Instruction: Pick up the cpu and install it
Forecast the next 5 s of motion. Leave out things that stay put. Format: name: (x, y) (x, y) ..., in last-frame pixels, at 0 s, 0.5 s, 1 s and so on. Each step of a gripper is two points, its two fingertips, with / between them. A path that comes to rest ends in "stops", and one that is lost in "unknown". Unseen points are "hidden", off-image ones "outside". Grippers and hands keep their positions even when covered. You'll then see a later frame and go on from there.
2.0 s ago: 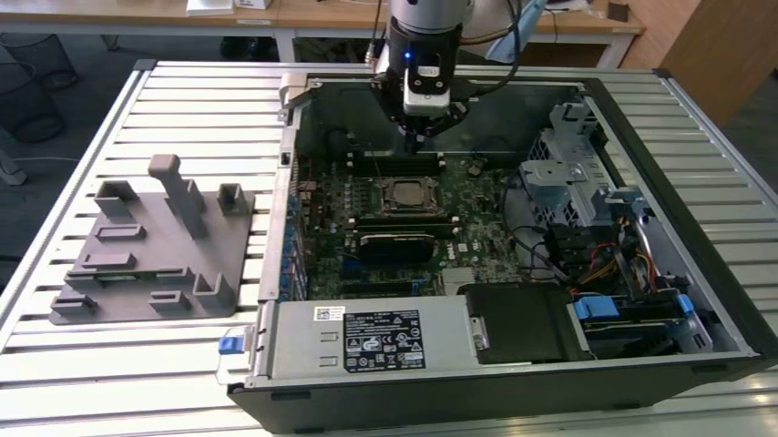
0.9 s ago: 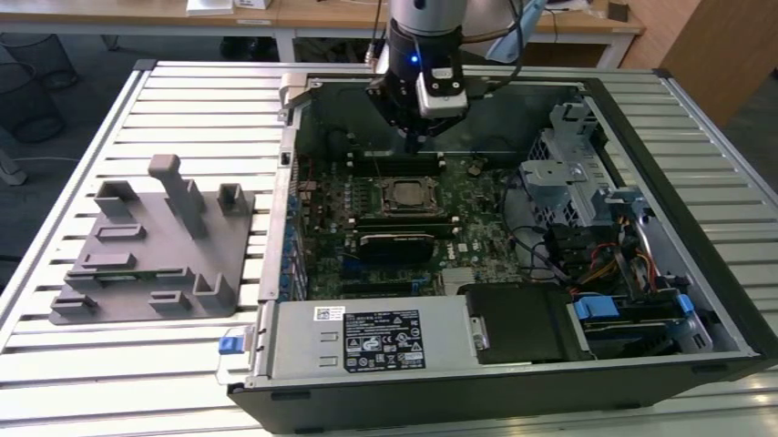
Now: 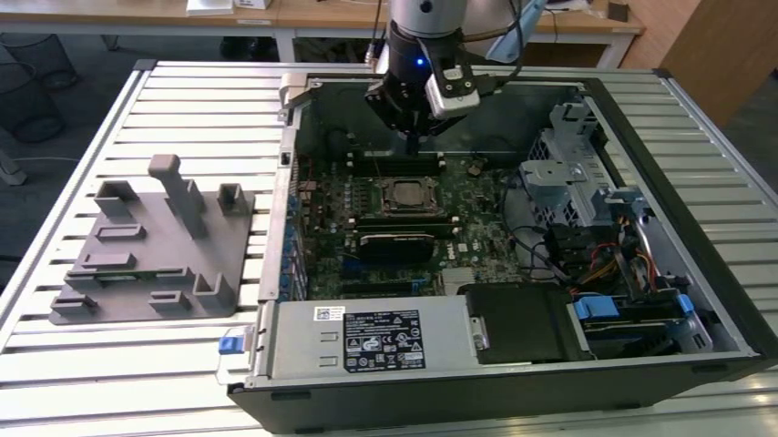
gripper: (411, 165)/(410, 165) (411, 166)/(410, 166) (401, 167)/(400, 167) (394, 168)/(394, 168) (391, 169)/(391, 169) (376, 171)/(376, 171) (366, 173)/(366, 173) (360, 170)/(360, 170) (359, 166)/(359, 166) (360, 165)/(360, 165) (366, 165)/(366, 165)

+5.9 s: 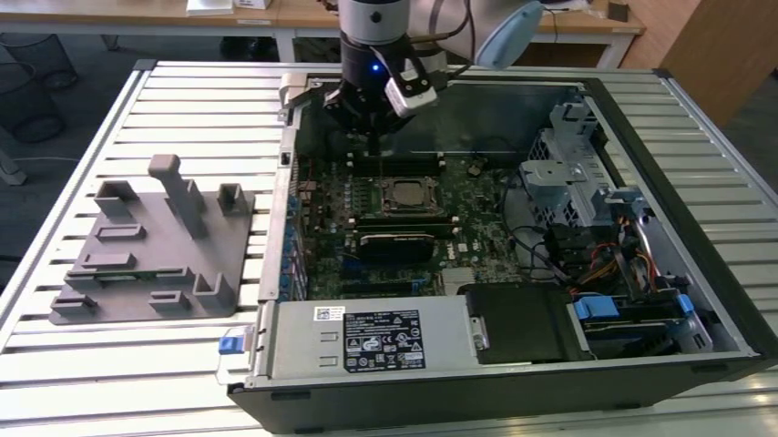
metal CPU socket lever: (381, 166) (394, 168) (402, 170) stops
gripper: (373, 165)/(373, 165) (383, 165)/(382, 165) (388, 164)/(388, 165) (390, 165)/(389, 165) (390, 166)/(390, 166) (392, 168)/(391, 168) (394, 170)/(393, 170) (396, 171)/(395, 172) (398, 173)/(397, 173) stops

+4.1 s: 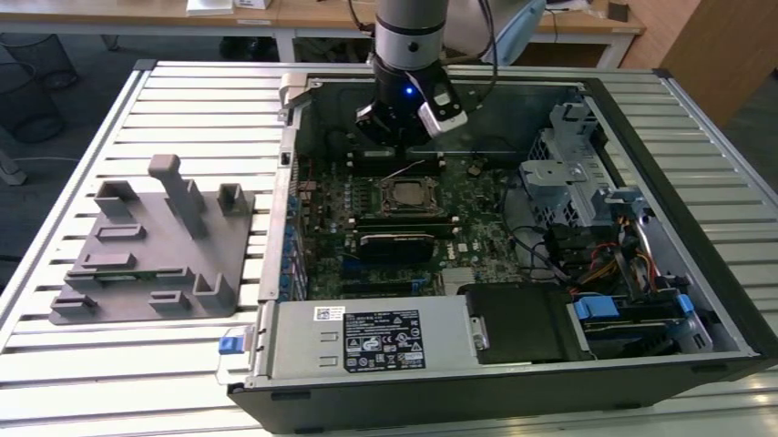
gripper: (398, 174)/(398, 174) (402, 174)/(401, 174) (403, 175)/(403, 175) (406, 176)/(406, 176) (410, 177)/(409, 177) (412, 178)/(412, 178) (414, 180)/(413, 180) stops

